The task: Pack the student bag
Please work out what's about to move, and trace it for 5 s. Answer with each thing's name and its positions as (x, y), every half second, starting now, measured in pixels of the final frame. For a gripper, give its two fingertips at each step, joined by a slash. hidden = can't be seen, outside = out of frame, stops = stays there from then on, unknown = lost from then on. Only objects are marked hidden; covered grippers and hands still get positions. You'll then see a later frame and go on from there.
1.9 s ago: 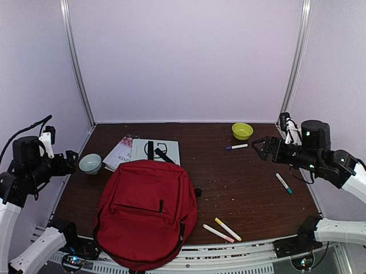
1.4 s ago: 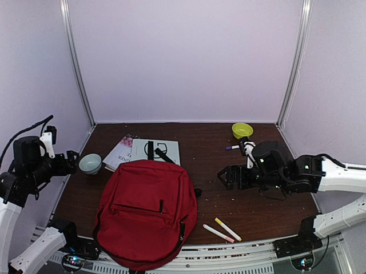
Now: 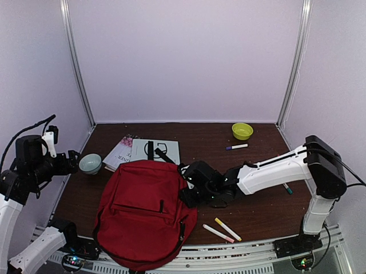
red backpack: (146, 214) (147, 214) (156, 208) (181, 197) (199, 196) (207, 199) (208, 200) (208, 201) (209, 201) (210, 195) (210, 185)
white marker with pink cap: (218, 233) (218, 233) (218, 233) (219, 234) (219, 234) hidden hidden hidden hidden (224, 233) (227, 232)
left gripper: (79, 155)/(78, 165) (79, 155)/(78, 165) (80, 155)/(78, 165) (81, 155)/(79, 165) (81, 155)/(79, 165) (85, 157)/(83, 166) (118, 166)/(113, 174) (151, 187)/(146, 192) (175, 204)/(171, 207) (177, 190)/(173, 193) (184, 161)/(180, 164)
right gripper: (181, 194)/(188, 205) (184, 194)/(189, 201) (190, 180)/(194, 187) (214, 167)/(218, 175) (235, 171)/(237, 178) (244, 180)/(245, 187) (239, 173)/(242, 182) (239, 171)/(242, 179) (241, 172)/(244, 177) (247, 168)/(249, 173) (258, 175)/(260, 180)

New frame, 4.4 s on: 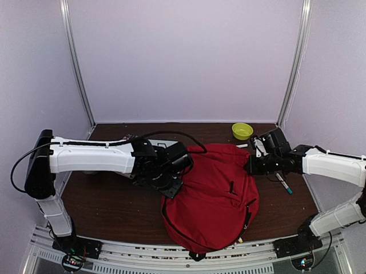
red backpack: (210, 197) (210, 183) (210, 190) stops
left gripper: (176, 194)/(172, 197) (182, 161)/(178, 164) (193, 155)/(186, 162) (210, 165)/(198, 172) (222, 188)/(208, 193) (225, 209)/(214, 212) (227, 226)/(218, 229) (224, 224)/(216, 227) (221, 224)/(215, 228) stops
right gripper: (245, 167)/(248, 172) (258, 172)/(261, 177) (253, 183)/(256, 189) (252, 183)/(256, 189) (254, 181)/(257, 188) (254, 181)/(256, 187) (254, 180)/(256, 187) (254, 180)/(256, 187) (254, 180)/(256, 187) (254, 181)/(257, 188) (254, 184)/(257, 191)

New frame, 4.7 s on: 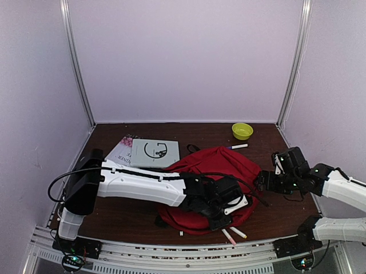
left gripper: (222, 226)/(217, 229) (218, 224)/(214, 227) (218, 223)/(214, 225) (214, 220)/(211, 223) (206, 217)/(203, 219) (200, 213)/(197, 216) (196, 209)/(193, 212) (192, 205)/(189, 207) stops
right gripper: (254, 181)/(257, 188) (254, 186)/(257, 193) (244, 209)/(248, 215) (244, 212)/(247, 215) (247, 206)/(249, 209) (244, 202)/(249, 207) (237, 199)/(246, 207) (230, 196)/(243, 208) (219, 219)/(235, 228) (212, 228)/(228, 236) (217, 222)/(226, 230)

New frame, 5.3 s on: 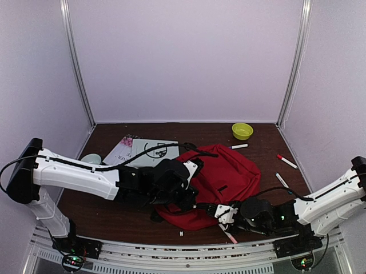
red backpack: (209, 187) (210, 186) (210, 186) (210, 187) (210, 187) (210, 187) (210, 187) (210, 187) (208, 187) (205, 189) (200, 191)
left gripper: (193, 206)/(190, 208) (185, 202)/(183, 204) (176, 201)/(173, 203) (185, 205)/(182, 208) (185, 205)/(182, 207) (185, 205)/(182, 207) (185, 205)/(182, 208) (177, 201)/(175, 204) (168, 195)/(166, 198) (161, 192)/(159, 194) (158, 194)/(155, 196)
right gripper: (220, 220)/(225, 226) (226, 220)/(229, 225) (226, 220)/(229, 225) (206, 218)/(223, 232) (198, 225)/(216, 238) (193, 222)/(216, 238) (197, 224)/(212, 235) (208, 228)/(214, 233) (214, 229)/(218, 234) (216, 229)/(220, 234) (206, 228)/(215, 236)

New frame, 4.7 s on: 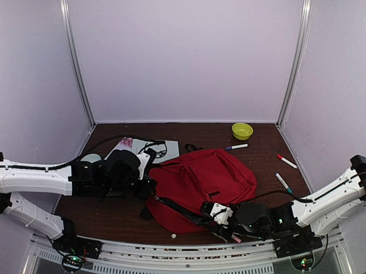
left gripper: (154, 192)/(152, 195) (161, 195)/(158, 198) (162, 196)/(159, 199) (162, 196)/(160, 198) (164, 194)/(161, 197) (161, 194)/(158, 197) (149, 182)/(147, 185) (153, 174)/(150, 177) (157, 171)/(154, 174) (157, 173)/(155, 176) (153, 175)/(151, 178)
right gripper: (212, 229)/(217, 235) (201, 227)/(213, 236) (181, 214)/(199, 231) (175, 208)/(194, 227) (174, 206)/(193, 225) (184, 215)/(194, 225) (200, 215)/(207, 222) (204, 218)/(211, 225) (198, 220)/(206, 228) (177, 213)/(190, 227) (161, 201)/(177, 217)

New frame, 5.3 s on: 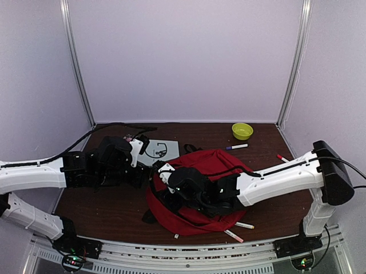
white marker with pink cap: (229, 233) (229, 233) (229, 233) (229, 233) (229, 233) (229, 233) (232, 233) (234, 233) (236, 234) stops
left gripper: (149, 176)/(147, 179) (149, 176)/(147, 179) (149, 176)/(147, 179) (149, 176)/(147, 179) (150, 176)/(147, 179) (150, 175)/(148, 178) (152, 174)/(149, 177) (153, 172)/(151, 175) (152, 171)/(149, 174) (156, 167)/(153, 170) (160, 171)/(157, 174)
right gripper: (159, 195)/(173, 211) (154, 190)/(168, 207) (154, 191)/(168, 208) (161, 197)/(169, 208) (161, 195)/(167, 203) (161, 192)/(165, 198) (165, 194)/(170, 200) (170, 196)/(175, 202) (175, 199)/(179, 205) (176, 200)/(181, 206) (178, 201)/(183, 207)

